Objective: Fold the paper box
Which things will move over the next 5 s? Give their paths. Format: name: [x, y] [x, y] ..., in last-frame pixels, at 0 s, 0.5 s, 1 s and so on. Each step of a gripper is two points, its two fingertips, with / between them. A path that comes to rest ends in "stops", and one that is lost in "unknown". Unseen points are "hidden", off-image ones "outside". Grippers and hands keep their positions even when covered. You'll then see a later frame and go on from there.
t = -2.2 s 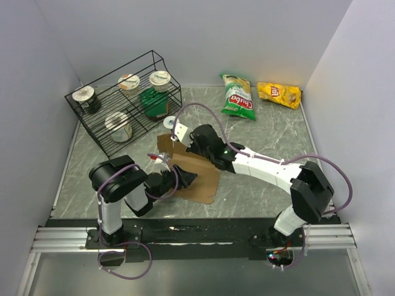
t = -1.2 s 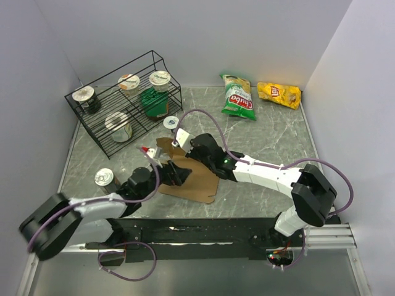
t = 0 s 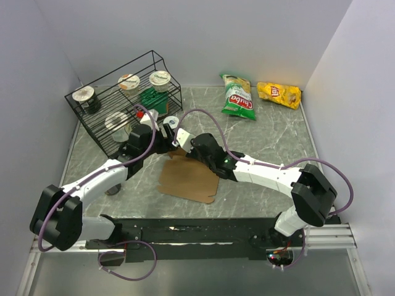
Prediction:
brown cardboard box: [193, 172] [193, 172] [195, 170] [197, 168] [198, 168] [198, 168] [198, 168] [199, 168] stops
robot's left gripper: [169, 142]/[183, 140] [165, 142]/[177, 138] [148, 138]/[163, 133] [151, 138]/[165, 133] [157, 128]/[171, 126] [171, 133]/[182, 135] [173, 135]/[180, 137] [174, 135]/[179, 136] [175, 142]/[178, 141] [175, 144]/[180, 144] [162, 141]/[171, 143]
robot's right gripper: [198, 146]/[198, 146] [198, 146]/[198, 146] [201, 146]/[201, 146] [203, 146]/[203, 146] [204, 147]/[204, 147] [204, 147]/[204, 147] [204, 147]/[204, 147] [204, 148]/[205, 147] [206, 146]/[206, 146] stops

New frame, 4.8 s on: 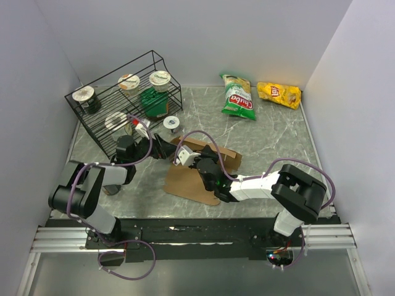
robot's left gripper: [170, 145]/[179, 147] [152, 139]/[162, 139] [161, 139]/[172, 139] [167, 149]/[177, 151] [171, 147]/[181, 150] [174, 142]/[183, 147] [177, 141]/[185, 147] [180, 139]/[187, 144] [183, 138]/[189, 141] [185, 135]/[192, 139] [184, 144]/[190, 147]

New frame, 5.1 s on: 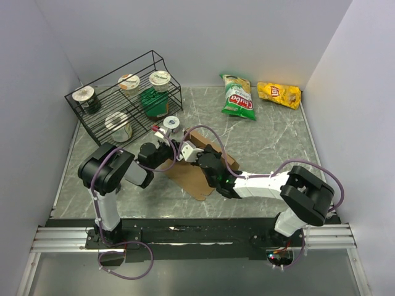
brown cardboard box: [199, 164] [194, 166] [190, 166] [187, 166] [187, 164] [187, 163] stops
robot's left gripper: [184, 144]/[191, 147] [177, 155]/[184, 158] [165, 150]/[176, 156] [146, 143]/[161, 145] [153, 139]/[165, 142] [156, 137]/[168, 139] [161, 125]/[171, 124] [168, 130]/[173, 129] [171, 129]/[174, 129] stops
robot's right gripper: [207, 145]/[207, 145] [196, 150]/[196, 150] [188, 154]/[188, 154] [191, 147]/[191, 147] [193, 145]/[193, 145] [193, 143]/[193, 143] [193, 143]/[193, 143] [194, 143]/[194, 143] [194, 146]/[197, 141] [194, 156]/[203, 141] [195, 143]/[205, 128]

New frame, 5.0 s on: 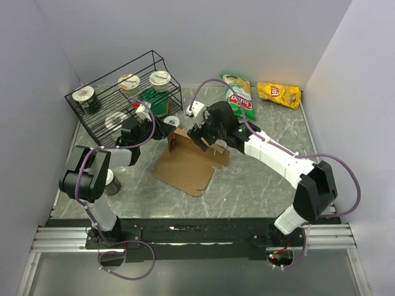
robot's left gripper: [172, 127]/[175, 127] [173, 127]/[176, 127] [174, 127]/[177, 127] [169, 130]/[180, 129] [148, 123]/[161, 120] [151, 127]/[162, 123] [149, 129]/[161, 124] [142, 134]/[152, 126] [145, 149]/[156, 143] [152, 168]/[165, 163] [167, 175]/[180, 172]
robot's right gripper: [195, 143]/[205, 128] [197, 148]/[205, 137] [197, 145]/[201, 139] [198, 143]/[202, 138] [198, 143]/[202, 137] [198, 143]/[201, 138] [198, 143]/[201, 138] [197, 144]/[200, 138] [196, 146]/[199, 141] stops

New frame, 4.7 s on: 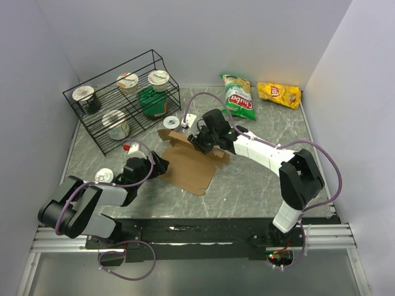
brown cardboard box: [189, 161] [194, 162] [193, 166] stops
robot's left gripper: [155, 166]/[168, 162] [173, 182]/[186, 180] [148, 155]/[163, 151] [147, 139]/[162, 135] [145, 125]/[159, 122] [150, 136]/[161, 132] [155, 147]/[166, 145] [157, 146]/[167, 146] [159, 144]/[170, 143] [153, 147]/[166, 144] [143, 153]/[155, 149]

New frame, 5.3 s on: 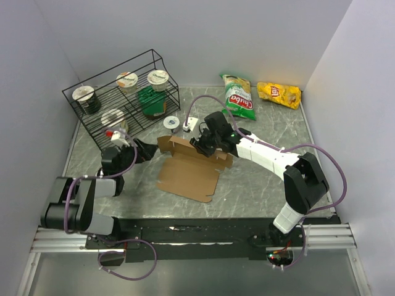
robot's left gripper: [145, 147]/[157, 145] [158, 141]/[167, 143] [164, 143]/[166, 144] [167, 141]/[167, 141] [172, 143]/[172, 143] [179, 147]/[181, 147] [163, 159]/[179, 159] [143, 135]/[158, 133] [147, 137]/[161, 135] [145, 126]/[157, 124] [157, 135]/[168, 135]

